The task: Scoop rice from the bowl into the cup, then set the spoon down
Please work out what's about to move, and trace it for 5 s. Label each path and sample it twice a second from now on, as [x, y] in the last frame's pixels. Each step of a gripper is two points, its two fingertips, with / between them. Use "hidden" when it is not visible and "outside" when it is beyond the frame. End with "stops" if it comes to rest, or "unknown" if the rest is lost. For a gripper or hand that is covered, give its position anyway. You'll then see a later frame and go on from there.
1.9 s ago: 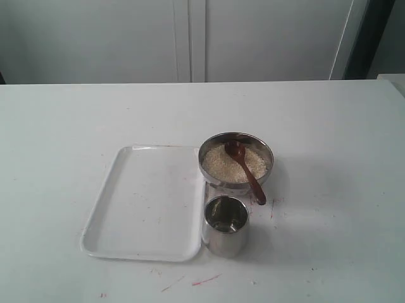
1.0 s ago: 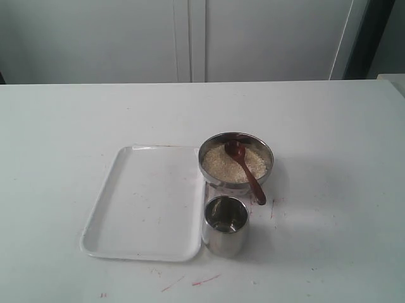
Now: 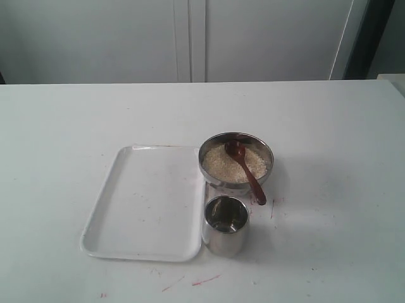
brown wooden spoon: [245, 171] [245, 171] [245, 171] [245, 171] [245, 171] [245, 171] [245, 171] [245, 171] [245, 171] [256, 158] [270, 142]
robot's right gripper: outside [331, 92]/[332, 92] [258, 174]/[258, 174] [285, 199]/[285, 199] [240, 176]/[264, 170] [243, 193]/[265, 186] [238, 192]/[265, 183] [245, 195]/[272, 186] [241, 201]/[268, 192] [243, 205]/[265, 197] [251, 205]/[261, 202]

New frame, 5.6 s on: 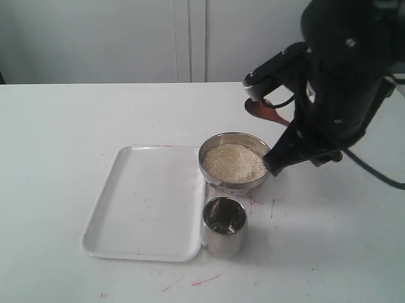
brown wooden spoon: [287, 123] hidden hidden hidden hidden hidden hidden [235, 159] [249, 146] [266, 145] [276, 147]
robot's right gripper: [315, 161]/[325, 154] [338, 127]/[346, 115] [333, 155]/[335, 143] [304, 154]/[306, 143] [301, 153]/[303, 143] [302, 163]/[303, 153] [287, 173]/[290, 163] [275, 184]/[280, 175] [286, 170]/[292, 161] [309, 178]/[315, 169] [322, 181]/[329, 171]

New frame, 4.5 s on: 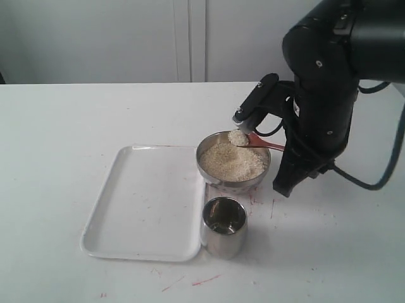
brown wooden spoon: [266, 145] [275, 148] [287, 143] [287, 200] [293, 215] [286, 213] [281, 215] [280, 209] [276, 205] [270, 200] [274, 194]
robot's right gripper: [309, 176]/[315, 167] [320, 182]/[327, 173] [338, 182]/[346, 171] [340, 253]/[348, 239] [353, 265]/[360, 251] [343, 249]/[347, 236] [336, 250]/[340, 236] [341, 235]/[343, 221] [337, 229]/[339, 215] [332, 217]/[332, 203] [335, 203]/[335, 189]

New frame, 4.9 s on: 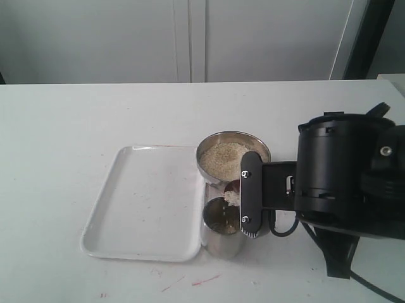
brown wooden spoon: [274, 194] [275, 193] [276, 195] [270, 196] [270, 192] [275, 204] [266, 193] [189, 112] hidden hidden hidden
robot's right gripper: [336, 205]/[335, 191] [335, 193]/[333, 179] [336, 186]/[332, 173] [331, 170]/[325, 157] [326, 161]/[320, 148] [323, 223]/[331, 211] [299, 258]/[313, 250] [201, 177]/[217, 173] [115, 162]/[129, 162] [128, 200]/[140, 200] [137, 222]/[148, 222]

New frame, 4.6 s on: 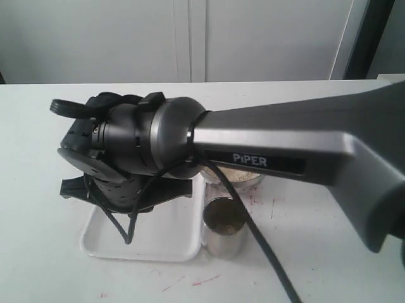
brown wooden spoon: hidden hidden hidden [153, 191] [151, 194] [152, 203] stops
robot's right gripper: [129, 205]/[141, 205] [141, 228]/[152, 229] [152, 214]/[162, 215] [150, 220]/[160, 221] [146, 223]/[156, 224] [139, 225]/[155, 225] [136, 180]/[154, 176] [220, 141]/[220, 140] [302, 225]/[302, 225] [323, 280]/[323, 280] [225, 212]/[225, 212]

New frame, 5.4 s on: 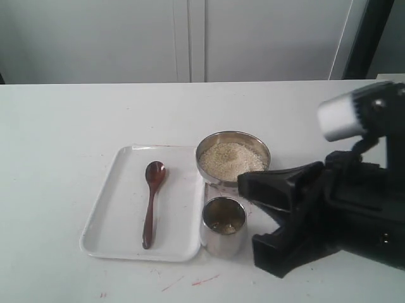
robot's right gripper: [243, 182]/[243, 182] [364, 155]/[364, 155] [402, 205]/[402, 205] outside outside outside outside outside outside outside outside

